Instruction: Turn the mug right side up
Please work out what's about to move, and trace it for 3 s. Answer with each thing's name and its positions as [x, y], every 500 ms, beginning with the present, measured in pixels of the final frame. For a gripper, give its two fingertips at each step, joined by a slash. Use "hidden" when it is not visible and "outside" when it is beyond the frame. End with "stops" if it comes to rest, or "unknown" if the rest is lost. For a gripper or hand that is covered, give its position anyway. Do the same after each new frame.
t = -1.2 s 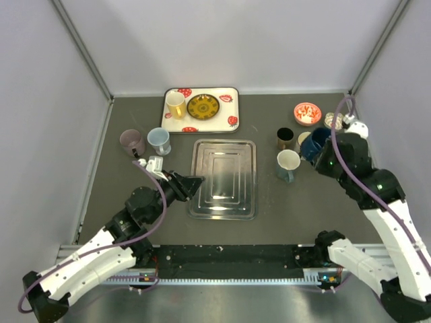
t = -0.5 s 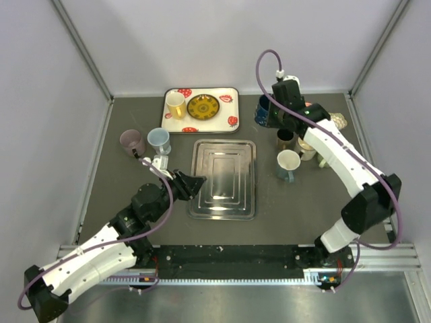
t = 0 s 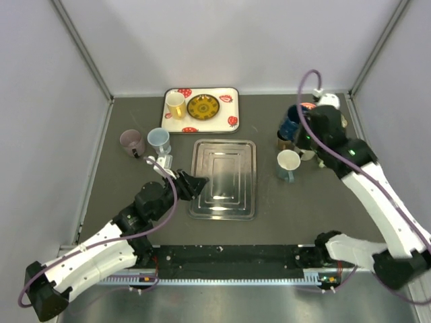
dark blue mug: [293, 123] [311, 155] [309, 179] [307, 175] stops
robot's left gripper: [200, 178]/[207, 178] [200, 174]/[207, 175] [199, 175]/[206, 176] [199, 176]/[206, 176] [199, 177]/[206, 178] [195, 178]/[207, 179] [190, 171]/[207, 171]
robot's right gripper: [296, 134]/[299, 135] [314, 181]/[317, 183] [310, 187]/[313, 188] [307, 181]/[309, 182] [302, 188]/[310, 191] [297, 168]/[319, 177] [249, 168]/[275, 160]

